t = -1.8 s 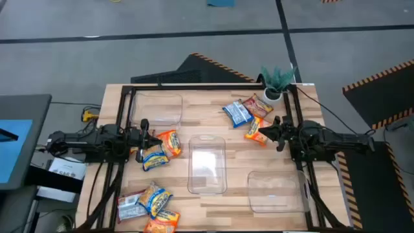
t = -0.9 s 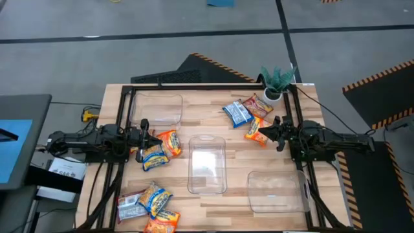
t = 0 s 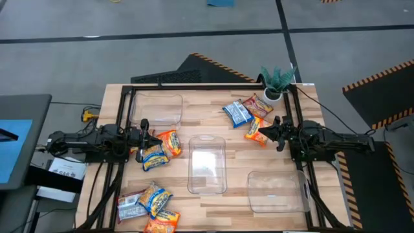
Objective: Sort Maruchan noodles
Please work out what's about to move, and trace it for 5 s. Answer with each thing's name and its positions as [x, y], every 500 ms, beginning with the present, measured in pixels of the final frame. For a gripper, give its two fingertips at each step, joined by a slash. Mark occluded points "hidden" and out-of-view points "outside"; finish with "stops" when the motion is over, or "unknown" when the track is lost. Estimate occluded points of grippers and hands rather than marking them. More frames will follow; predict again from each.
robot's left gripper: [163, 143]/[163, 143] [163, 143]/[163, 143] [163, 143]/[163, 143] [163, 143]/[163, 143] [163, 143]/[163, 143] [163, 142]/[163, 142] [160, 137]/[160, 137] [167, 148]/[165, 155] [165, 149]/[164, 159] [164, 152]/[163, 155] [168, 153]/[168, 153]

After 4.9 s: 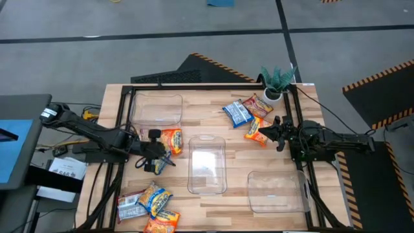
blue noodle packet: [157, 157] [161, 148] [164, 140] [168, 131] [163, 134] [163, 134] [163, 134] [163, 134] [162, 135] [163, 129] [164, 116]
orange noodle packet: [171, 142] [173, 144] [175, 146] stops
robot's left gripper: [167, 153]/[167, 153] [170, 148]/[170, 148] [167, 121]/[167, 121] [157, 100]/[157, 100] [160, 125]/[161, 131] [158, 122]/[158, 131] [157, 116]/[160, 125] [157, 116]/[160, 123] [158, 118]/[161, 124] [161, 119]/[161, 119] [160, 99]/[160, 99]

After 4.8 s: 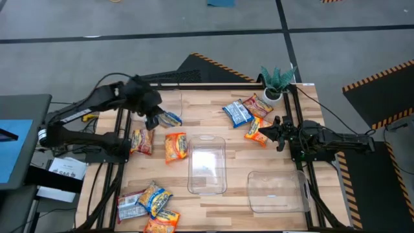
blue noodle packet: [166, 120] [160, 110] [154, 101] [164, 113] stops
blue noodle packet: [237, 113] [237, 113] [237, 113] [237, 113] [237, 113] [237, 113] [237, 113] [237, 113] [236, 113] [234, 112] [228, 111]
robot's left gripper: [163, 110]/[163, 110] [157, 97]/[157, 97] [148, 95]/[148, 95] [154, 95]/[158, 101] [170, 117]/[170, 125] [170, 129]/[169, 137] [170, 125]/[169, 133] [170, 126]/[170, 133] [170, 126]/[170, 134] [168, 124]/[167, 132] [161, 120]/[161, 128]
robot's right gripper: [259, 130]/[259, 130] [259, 130]/[259, 130] [259, 130]/[259, 130] [259, 130]/[259, 130] [259, 131]/[259, 130] [265, 115]/[265, 115] [255, 117]/[255, 116] [237, 122]/[241, 115] [234, 124]/[237, 116] [237, 119]/[237, 118] [230, 109]/[230, 109]

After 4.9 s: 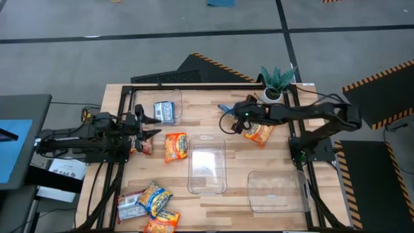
blue noodle packet: [233, 112] [209, 108] [184, 105] [165, 104] [164, 111] stops
orange noodle packet: [259, 131] [259, 131] [259, 131] [259, 131] [259, 131] [259, 131] [259, 131] [259, 131] [260, 131] [261, 132] [261, 140]
robot's left gripper: [161, 121]/[161, 129] [160, 117]/[161, 125] [160, 117]/[161, 125] [152, 123]/[151, 131] stops
robot's right gripper: [232, 112]/[232, 112] [218, 104]/[218, 104] [188, 107]/[188, 107] [170, 101]/[170, 101] [170, 99]/[172, 94] [205, 107]/[207, 99] [230, 127]/[232, 120] [245, 140]/[249, 134] [253, 141]/[256, 135] [257, 142]/[259, 137] [258, 139]/[258, 139]

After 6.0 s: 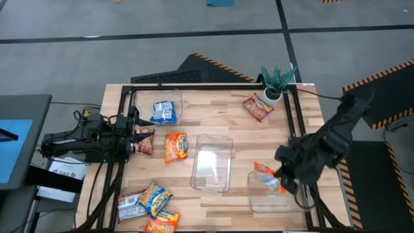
orange noodle packet: [269, 177] [263, 196] stops
dark red noodle packet: [257, 107] [257, 107] [257, 107] [257, 107] [257, 106] [257, 105] [249, 107] [237, 110] [221, 128] [210, 154] [209, 168]
clear plastic container: [212, 163] [212, 163] [212, 163] [212, 163] [212, 163] [212, 163] [210, 165] [208, 169] stops
robot's right gripper: [275, 177]/[275, 177] [275, 184]/[276, 181] [251, 141]/[253, 139] [255, 121]/[262, 117] [249, 112]/[257, 110] [251, 112]/[257, 109] [248, 116]/[248, 116] [247, 106]/[247, 106] [226, 127]/[226, 127] [215, 163]/[215, 163] [212, 161]/[213, 157]

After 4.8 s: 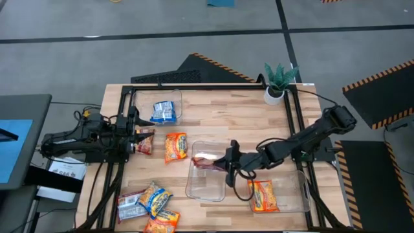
orange noodle packet: [176, 147] [176, 147] [176, 147] [176, 146] [176, 146] [176, 145] [177, 144] [177, 144] [177, 144] [184, 137] [186, 133]
robot's left gripper: [155, 125]/[154, 133] [156, 124]/[156, 132] [168, 143]/[167, 150] [173, 148]/[172, 154] [172, 145]/[171, 150] [171, 149]/[171, 149] [171, 133]/[171, 133] [173, 144]/[173, 149] [174, 149]/[172, 160] [178, 143]/[177, 152] [179, 144]/[179, 144]
robot's right gripper: [213, 164]/[213, 162] [210, 152]/[212, 144] [210, 132]/[214, 123] stops

